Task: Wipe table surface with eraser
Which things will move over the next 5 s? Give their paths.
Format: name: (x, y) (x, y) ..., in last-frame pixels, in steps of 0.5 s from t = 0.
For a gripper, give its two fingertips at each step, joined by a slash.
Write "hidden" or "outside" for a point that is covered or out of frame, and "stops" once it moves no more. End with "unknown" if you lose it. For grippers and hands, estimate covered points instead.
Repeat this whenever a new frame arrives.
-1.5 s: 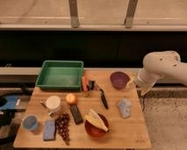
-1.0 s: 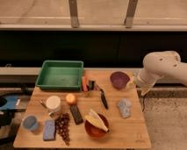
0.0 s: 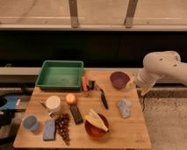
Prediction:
robot's right gripper: (128, 86)/(145, 93) (128, 86)/(145, 93) (120, 85)/(137, 91) (97, 92)/(114, 92) (81, 107)/(97, 101) (82, 108)/(97, 103) (68, 109)/(82, 102) (65, 112)/(78, 105) (69, 113)/(82, 105) (71, 112)/(84, 105) (71, 112)/(85, 106)

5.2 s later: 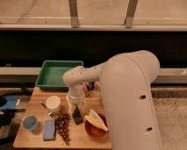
black eraser: (77, 115) (77, 115) (77, 114) (78, 115) (82, 114) (88, 111) (89, 108) (85, 110) (82, 112) (87, 112) (89, 108)
red bowl: (97, 126) (97, 126) (97, 126) (97, 126) (98, 127) (101, 128) stops
peeled banana: (96, 121) (96, 121) (96, 121) (96, 121) (98, 122) (101, 123) stops
robot's right gripper: (72, 113)/(85, 106) (72, 115)/(85, 109) (73, 116)/(83, 111) (78, 113)/(80, 112) (80, 113)/(81, 112) (89, 110)/(90, 110) (90, 106)/(91, 106) (84, 106)/(85, 106) (81, 112)/(82, 111) (88, 111)/(89, 110) (89, 107)/(91, 107)

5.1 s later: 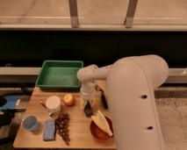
black eraser: (87, 107) (80, 109) (82, 116) (83, 111) (84, 106) (83, 110) (84, 113) (89, 106) (82, 106) (82, 113) (84, 111)
orange-red apple: (69, 100) (68, 100) (68, 101) (68, 101) (68, 101) (67, 101) stops
robot's right gripper: (88, 106)/(89, 106) (81, 108)/(82, 107) (82, 114)/(83, 113) (90, 109)/(91, 109) (85, 105)/(86, 105) (78, 107)/(79, 107) (85, 112)/(86, 112) (90, 106)/(91, 105) (83, 104)/(84, 103) (80, 111)/(81, 110) (91, 112)/(92, 112)

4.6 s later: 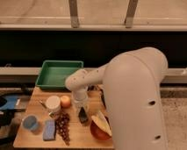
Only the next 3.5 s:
black eraser: (82, 114) (85, 110) (88, 106) (86, 104) (79, 107) (79, 108) (89, 107) (96, 106)
orange-red apple: (65, 102) (65, 102) (65, 102) (65, 102) (62, 103) (61, 103) stops
red bowl: (102, 128) (103, 129) (103, 129) (104, 129) (104, 129) (104, 129) stops
peeled banana: (102, 123) (103, 123) (104, 124) (105, 124) stops
white paper cup: (53, 104) (53, 104) (53, 104) (53, 104) (49, 103) (47, 102) stops
robot's right gripper: (82, 112)/(84, 112) (92, 111)/(93, 110) (93, 104)/(94, 104) (84, 103)/(85, 102) (73, 104)/(75, 104) (81, 110)/(82, 110) (93, 112)/(94, 112) (96, 104)/(97, 104)

